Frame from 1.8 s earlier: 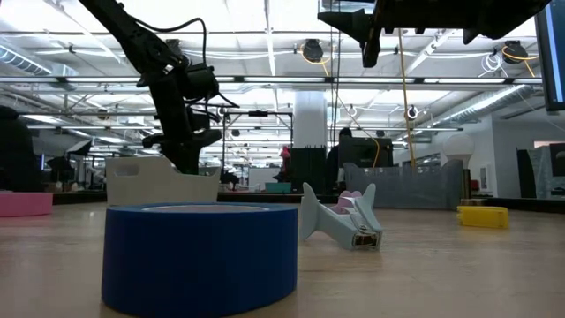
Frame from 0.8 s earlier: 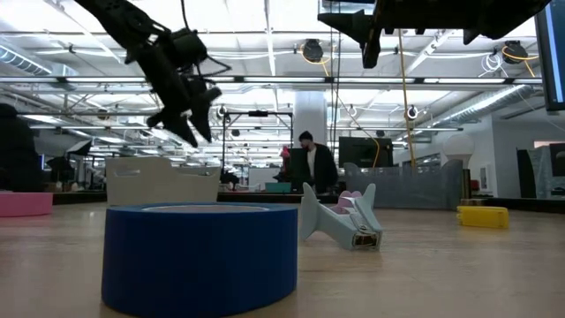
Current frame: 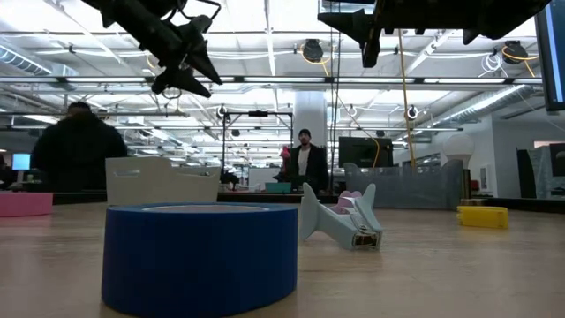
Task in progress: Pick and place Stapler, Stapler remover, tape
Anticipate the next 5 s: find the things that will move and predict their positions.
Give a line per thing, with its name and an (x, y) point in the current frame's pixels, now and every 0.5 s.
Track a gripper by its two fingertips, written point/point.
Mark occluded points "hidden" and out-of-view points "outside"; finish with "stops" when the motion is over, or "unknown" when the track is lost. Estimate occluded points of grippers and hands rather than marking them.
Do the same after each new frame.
robot's left gripper: (211, 95)/(221, 83) (236, 56)/(239, 35) outside (200, 4)/outside (174, 16)/outside stops
robot's right gripper: outside/(317, 17) outside/(317, 16) outside outside (437, 37)/(435, 67) (506, 77)/(517, 103) (511, 82)/(522, 108) (509, 82)/(521, 108) (508, 90)/(515, 115) (523, 112)/(528, 137) (488, 111)/(497, 152)

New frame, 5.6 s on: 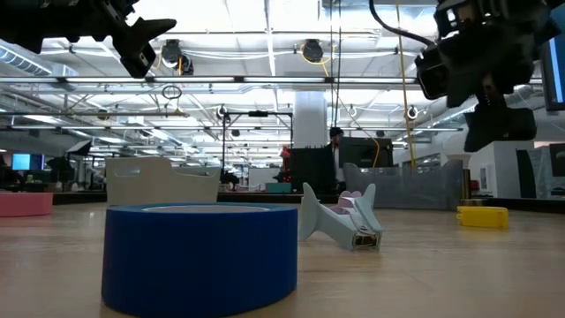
robot's left gripper: (175, 21)/outside (174, 28)/outside (173, 33)/(157, 1) (173, 33)/(158, 0) (172, 33)/outside (172, 33)/outside (172, 32)/outside (172, 33)/outside (172, 32)/outside (172, 33)/outside (181, 38)/(172, 6)
robot's right gripper: (448, 108)/(468, 149) (463, 121)/(471, 144) (477, 167)/(479, 180) (471, 203)/(475, 207) (477, 224)/(483, 226) (474, 225)/(481, 227) (492, 226)/(497, 229) (520, 223)/(525, 230) (510, 226)/(516, 230) (510, 224)/(513, 226) (455, 174)/(458, 177)

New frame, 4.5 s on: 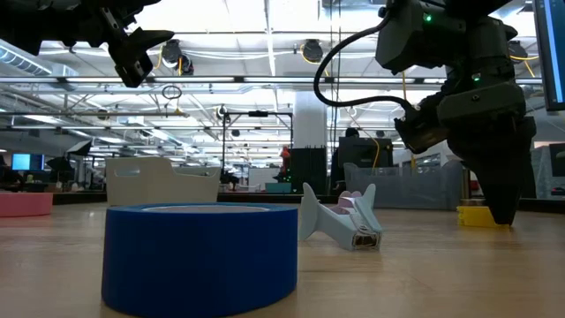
small yellow stapler: (484, 216) hidden hidden (265, 201) stops
robot's left gripper: (172, 33)/outside (181, 38)/(172, 6) (188, 51)/(184, 21) (192, 69)/(189, 40) (193, 71)/(192, 43) (194, 72)/(193, 45) (202, 70)/(200, 47) (202, 76)/(201, 54) stops
robot's right gripper: (510, 224)/(513, 226) (455, 174)/(458, 177) (421, 169)/(424, 172) (335, 129)/(337, 133) (281, 57)/(282, 64) (279, 88)/(282, 96) (246, 116)/(256, 124) (250, 165)/(264, 167) (254, 190)/(269, 189) (258, 191)/(277, 192) (252, 197)/(273, 199)

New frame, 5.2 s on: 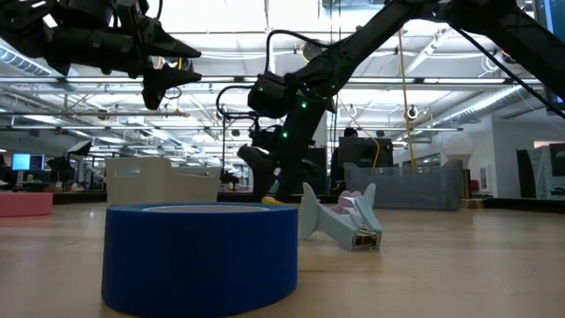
small yellow stapler: (272, 202) (277, 202) (268, 188) (251, 118) (239, 61) hidden hidden hidden hidden hidden hidden
robot's left gripper: (202, 75)/(200, 54) (202, 76)/(200, 54) (202, 76)/(200, 54) (202, 76)/(200, 52) (208, 58)/(209, 35) (229, 29)/(230, 7) outside outside outside outside outside
robot's right gripper: (258, 203)/(278, 204) (268, 205)/(277, 205) (262, 187)/(267, 188) (239, 116)/(243, 121) (232, 13)/(234, 20) outside outside outside outside outside outside

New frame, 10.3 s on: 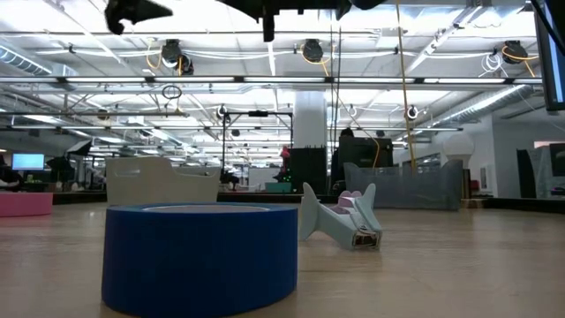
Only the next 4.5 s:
small yellow stapler: hidden (236, 11) (241, 19) (244, 9) (244, 1) (235, 6) (229, 13) (223, 9) stops
robot's left gripper: (174, 12)/outside (142, 39)/(157, 32) (126, 53)/(142, 51) (119, 75)/(135, 75) (113, 87)/(128, 87) (133, 86)/(146, 82) (172, 54)/(178, 40) (200, 47)/(204, 28) (213, 20)/(212, 0) (215, 10)/outside
robot's right gripper: outside (237, 4)/(237, 12) (244, 11)/(244, 19) (245, 7)/(245, 14) outside outside/(237, 7) (227, 9)/(229, 15) (223, 3)/(224, 8) stops

